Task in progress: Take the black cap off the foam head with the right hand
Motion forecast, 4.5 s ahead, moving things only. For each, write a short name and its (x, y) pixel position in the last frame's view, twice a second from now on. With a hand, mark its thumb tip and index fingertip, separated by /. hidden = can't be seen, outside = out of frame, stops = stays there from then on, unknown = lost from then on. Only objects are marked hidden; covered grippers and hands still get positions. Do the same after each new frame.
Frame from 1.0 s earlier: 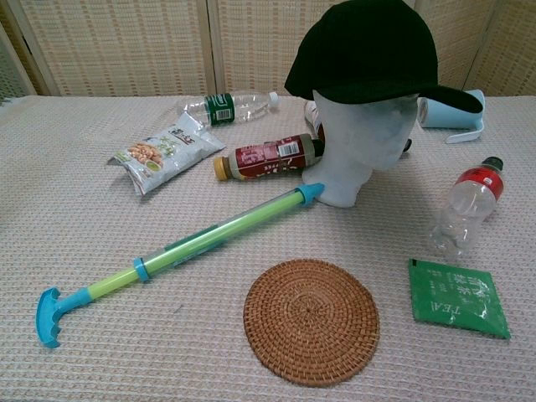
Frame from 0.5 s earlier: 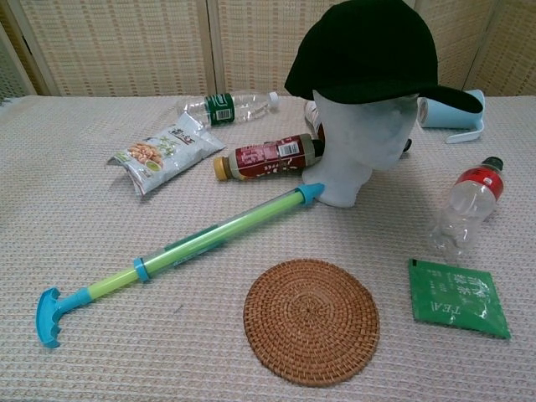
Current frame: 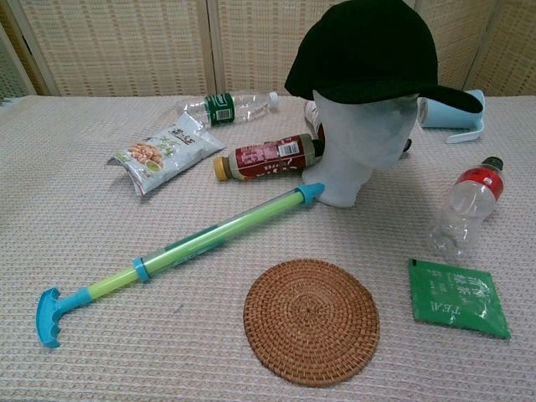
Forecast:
black baseball cap: (373, 57) (373, 57) (372, 55) (376, 48) (395, 37) (402, 30) (473, 50) (480, 104) (473, 140) (473, 140)
clear bottle with red label: (466, 207) (466, 207) (466, 207) (466, 207) (466, 207) (465, 207) (465, 207) (470, 209) (492, 223) (492, 223)
right robot hand: outside outside (456, 118)/(446, 73) (446, 91)/(429, 60) (461, 35)/(444, 4) outside (494, 12)/(477, 0) (519, 75)/(502, 45) (504, 136)/(462, 57) outside

